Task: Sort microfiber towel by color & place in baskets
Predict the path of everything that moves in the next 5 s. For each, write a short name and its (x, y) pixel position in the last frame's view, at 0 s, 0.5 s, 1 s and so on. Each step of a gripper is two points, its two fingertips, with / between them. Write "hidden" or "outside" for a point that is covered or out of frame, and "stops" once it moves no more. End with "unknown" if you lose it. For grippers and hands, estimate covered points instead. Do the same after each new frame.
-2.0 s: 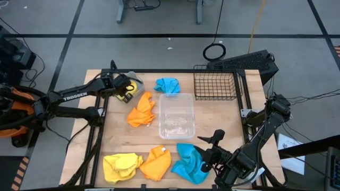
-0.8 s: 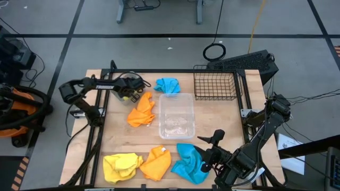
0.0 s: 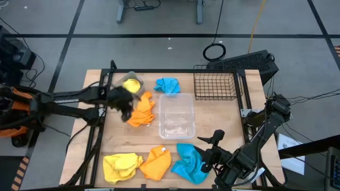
large yellow towel: (121, 167) (121, 167) (121, 167) (121, 167) (122, 168) (129, 148) (144, 138) (151, 138) (154, 137) (157, 138) (158, 141)
robot's left gripper: (133, 108)/(134, 111) (128, 143)/(128, 147) (130, 160)/(129, 165) (129, 157)/(128, 171) (128, 160)/(128, 164) (132, 142)/(132, 143) (143, 129)/(143, 131) (151, 135)/(151, 136) (151, 132)/(152, 134) (156, 136)/(157, 137) (161, 139)/(161, 140)
robot's right gripper: (194, 146)/(197, 137) (194, 146)/(197, 138) (194, 146)/(197, 138) (194, 146)/(197, 138) (193, 146)/(196, 138) (185, 149)/(188, 141) (166, 152)/(168, 144) (159, 148)/(160, 141) (168, 150)/(169, 146) (165, 146)/(168, 138) (157, 151)/(160, 138)

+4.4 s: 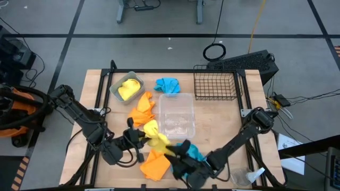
large yellow towel: (157, 138) (158, 140) (158, 142) (162, 144) (166, 145) (167, 145) (167, 142) (167, 138) (160, 128) (142, 103) (124, 79)
robot's left gripper: (155, 133)/(156, 134) (160, 139)/(160, 140) (163, 144)/(163, 145) (159, 147)/(159, 159) (151, 144)/(153, 157) (161, 157)/(163, 165) (168, 144)/(169, 151) (169, 142)/(170, 144) (168, 139)/(168, 140) (149, 104)/(149, 105) (121, 79)/(121, 80)
robot's right gripper: (165, 154)/(166, 146) (159, 149)/(161, 137) (155, 149)/(157, 139) (160, 145)/(160, 144) (169, 152)/(169, 150) (164, 151)/(164, 148) (164, 150)/(164, 148) (166, 148)/(165, 140) (182, 139)/(184, 123) (194, 139)/(199, 124) (197, 144)/(203, 127)

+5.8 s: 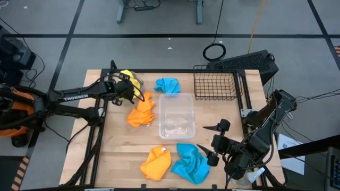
robot's left gripper: (126, 86)/(126, 87) (127, 88)/(126, 90) (126, 81)/(125, 89) (123, 80)/(125, 89) (123, 78)/(127, 87) (127, 72)/(128, 73) (126, 79)/(126, 79) (130, 92)/(130, 92) (132, 94)/(132, 94) (132, 86)/(132, 86) (138, 91)/(138, 91)

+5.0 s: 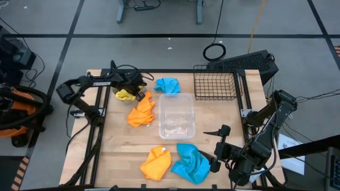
robot's left gripper: (138, 91)/(138, 91) (134, 86)/(134, 86) (130, 95)/(130, 96) (133, 95)/(133, 95) (129, 91)/(129, 91) (130, 91)/(130, 91) (129, 78)/(129, 78) (134, 84)/(134, 84) (131, 79)/(132, 79) (130, 81)/(130, 81) (131, 78)/(131, 78)

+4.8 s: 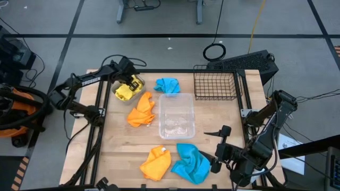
orange towel: (142, 111) (142, 111) (142, 111) (142, 111) (142, 111) (144, 113) (147, 118) (142, 126) (143, 135) (145, 139) (149, 135)
robot's left gripper: (132, 80)/(132, 80) (136, 81)/(136, 81) (150, 103)/(150, 103) (144, 108)/(147, 113) (143, 112)/(147, 119) (147, 118)/(148, 121) (150, 123)/(150, 123) (141, 131)/(141, 132) (137, 142)/(136, 143) (137, 148)/(137, 149) (144, 136)/(144, 137)
robot's right gripper: (199, 150)/(204, 133) (194, 139)/(200, 124) (184, 125)/(190, 110) (178, 122)/(185, 108) (178, 128)/(185, 114) (180, 137)/(186, 123) (182, 141)/(189, 127) (172, 150)/(177, 134) (162, 154)/(164, 139) (155, 143)/(156, 133) (155, 145)/(155, 145)

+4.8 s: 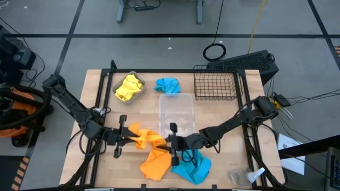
orange towel: (147, 137) (152, 133) (155, 130) (156, 130) (162, 126) (174, 116) (187, 107) (198, 90) (208, 74) (214, 73) (219, 75)
robot's left gripper: (140, 138)/(140, 140) (148, 134)/(147, 136) (153, 133)/(152, 134) (156, 131)/(155, 133) (155, 132)/(155, 137) (153, 127)/(153, 139) (151, 120)/(153, 131) (153, 96)/(158, 106) (160, 105)/(161, 115) stops
robot's right gripper: (156, 146)/(156, 144) (154, 140)/(154, 135) (152, 145)/(155, 128) (150, 138)/(153, 127) (151, 133)/(151, 132) (164, 130)/(164, 130) (183, 111)/(184, 110) (198, 93)/(198, 93) (206, 80)/(207, 80) (216, 75)/(216, 74) (223, 77)/(224, 76)

